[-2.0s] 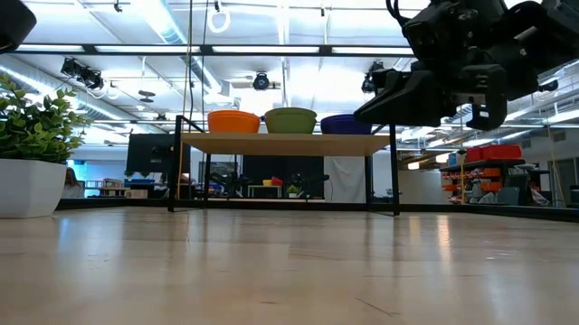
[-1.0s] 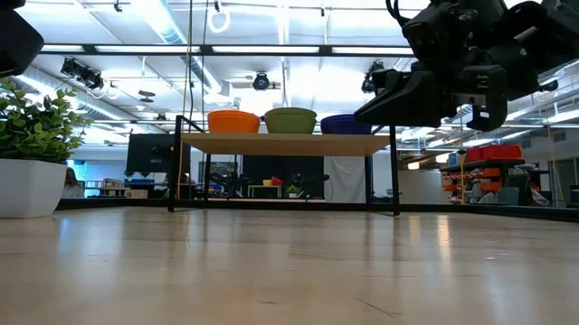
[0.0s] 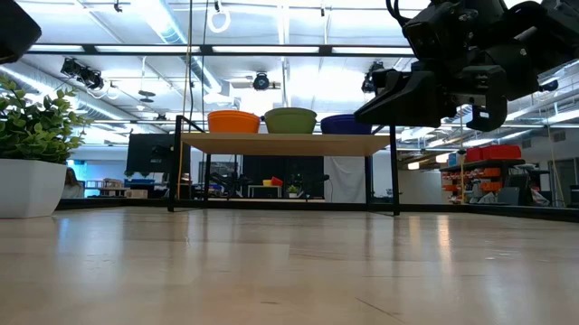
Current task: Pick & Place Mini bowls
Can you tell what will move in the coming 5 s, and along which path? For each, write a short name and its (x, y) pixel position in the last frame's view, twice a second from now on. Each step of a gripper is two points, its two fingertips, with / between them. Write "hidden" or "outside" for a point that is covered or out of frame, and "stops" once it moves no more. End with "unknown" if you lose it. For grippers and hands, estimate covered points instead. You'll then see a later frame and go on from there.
green mini bowl: hidden (52, 92) (206, 50) (296, 39) (292, 77) (289, 100) (288, 102) (287, 104) (288, 107) (290, 111) (294, 110)
robot's left gripper: outside (76, 55)/(77, 54) (284, 12)/(284, 11) (286, 42)/(286, 43) (284, 91)/(283, 91) (281, 99)/(280, 100) (278, 101)/(277, 101) (280, 105)/(280, 106) (283, 104)/(281, 106) (292, 101)/(292, 102) (301, 96)/(301, 96)
robot's right gripper: (360, 120)/(356, 119) (360, 121)/(356, 119) (382, 158)/(377, 158) (396, 178)/(392, 179) (417, 197)/(412, 198) stops

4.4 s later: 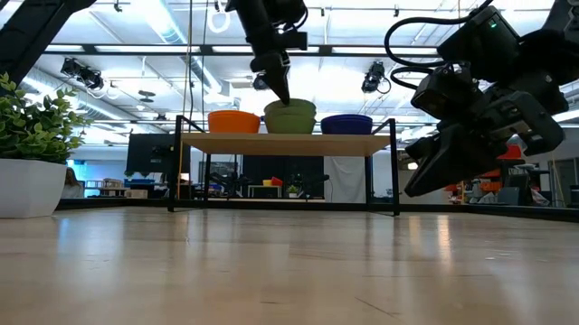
robot's left gripper: (289, 102)/(288, 103) (301, 97)/(301, 97) (299, 97)/(299, 97) (304, 95)/(305, 95) (308, 94)/(308, 94) (329, 108)/(330, 108) (332, 104)/(332, 104) (329, 108)/(329, 108) (327, 115)/(327, 115) (322, 92)/(322, 92) (317, 88)/(317, 88)
robot's right gripper: (414, 193)/(409, 194) (415, 194)/(410, 195) (415, 194)/(410, 195) (416, 195)/(411, 196) (416, 196)/(412, 197) (415, 194)/(410, 195) (416, 195)/(411, 196) (416, 196)/(411, 196) (416, 196)/(411, 196) (420, 200)/(415, 201) (437, 215)/(432, 216)

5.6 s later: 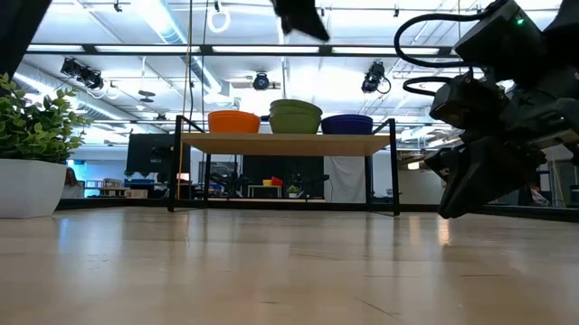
dark blue mini bowl: hidden hidden hidden hidden hidden hidden hidden hidden hidden (479, 152) (409, 106)
robot's left gripper: (330, 42)/(330, 42) outside (199, 41)/(199, 40) (195, 78)/(194, 78) (203, 62)/(203, 61) (205, 63)/(205, 62) (204, 72)/(204, 71) (204, 83)/(203, 82) (205, 92)/(204, 91) (200, 80)/(199, 79) (193, 76)/(193, 75)
robot's right gripper: (450, 215)/(444, 215) (435, 198)/(429, 199) (362, 111)/(357, 116) (556, 68)/(517, 97) outside outside outside outside outside (486, 109)/(485, 110) (394, 66)/(394, 66)

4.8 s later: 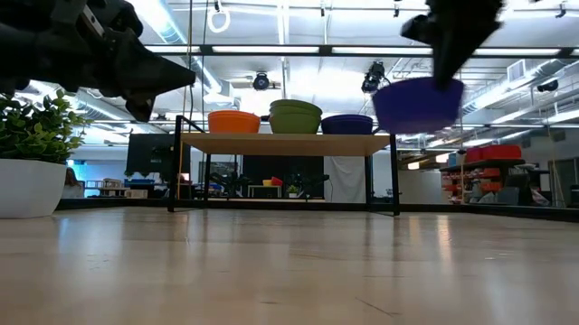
dark blue mini bowl: (418, 105) (395, 108) (372, 111) (348, 115) (348, 116) (348, 118) stops
robot's left gripper: (195, 77)/(194, 76) (194, 77)/(193, 75) (196, 79)/(195, 78) (197, 81)/(197, 79) (197, 80)/(197, 79) (197, 79)/(196, 78) (197, 79)/(196, 78) (196, 80)/(196, 79) (196, 81)/(196, 80) (207, 83)/(207, 82) (213, 74)/(213, 74)
robot's right gripper: (441, 89)/(441, 90) (354, 62)/(354, 62) (350, 105)/(350, 105) (350, 106)/(350, 106) (336, 96)/(336, 96) (322, 102)/(322, 102) (327, 110)/(327, 110) (339, 71)/(339, 71) (430, 40)/(429, 41) (470, 35)/(469, 35) (483, 29)/(482, 29)

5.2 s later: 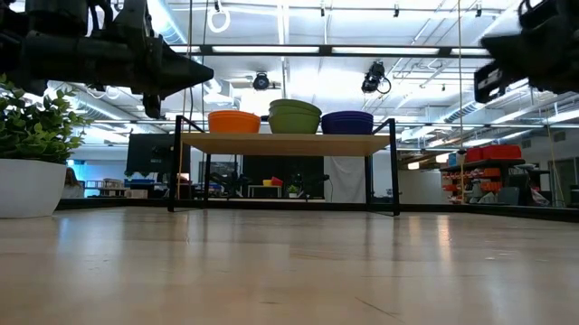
robot's left gripper: (213, 74)/(213, 73) (213, 73)/(213, 72) (188, 68)/(188, 67) (156, 58)/(155, 57) (147, 81)/(147, 80) (136, 85)/(134, 84) (142, 76)/(141, 75) stops
robot's right gripper: (484, 41)/(484, 41) (453, 83)/(453, 84) (454, 84)/(452, 85) (454, 83)/(452, 84) (454, 81)/(452, 83) (454, 81)/(452, 82) (454, 81)/(452, 82) (456, 81)/(454, 82) (456, 80)/(455, 81) (480, 64)/(477, 66) (479, 65)/(477, 67)

